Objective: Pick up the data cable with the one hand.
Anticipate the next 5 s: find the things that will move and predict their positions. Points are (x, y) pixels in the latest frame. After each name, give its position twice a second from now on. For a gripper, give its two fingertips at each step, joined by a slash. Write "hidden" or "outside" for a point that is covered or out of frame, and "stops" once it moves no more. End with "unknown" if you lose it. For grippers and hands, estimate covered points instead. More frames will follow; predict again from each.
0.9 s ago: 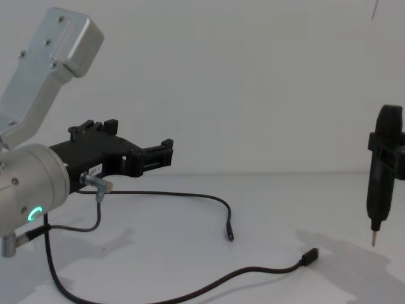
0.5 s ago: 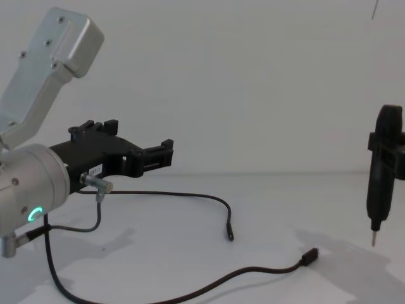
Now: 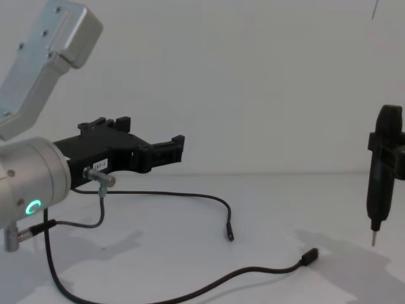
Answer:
black data cable: (161, 256) (161, 256) (161, 256) (161, 256) (161, 256) (161, 256) (161, 256) (162, 256) (164, 255) (166, 255) (165, 246)
left gripper: (180, 144)/(125, 124) (202, 153)/(152, 135) (230, 198)/(184, 174) (241, 218)/(197, 192) (252, 239)/(210, 209) (259, 258)/(219, 226) (261, 275)/(223, 240) (262, 283)/(231, 251) (261, 278)/(244, 257) (259, 272)/(256, 263) (257, 250)/(254, 241)

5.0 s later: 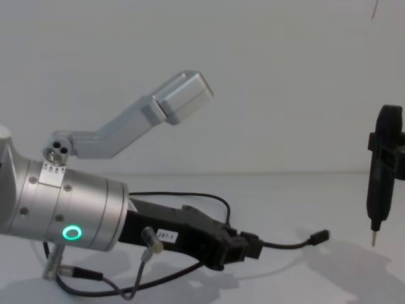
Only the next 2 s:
black data cable: (165, 246) (163, 237) (162, 235) stops
black test pen: (382, 170) (380, 164) (360, 128) (345, 115) (340, 127)
left gripper: (257, 250)/(254, 241) (253, 226)/(250, 219) (252, 220)/(249, 213) (252, 216)/(248, 208) (251, 215)/(248, 208)
right gripper: (373, 142)/(387, 139) (371, 136)/(385, 133) (352, 101)/(367, 99) (337, 89)/(352, 87) (332, 101)/(347, 99)

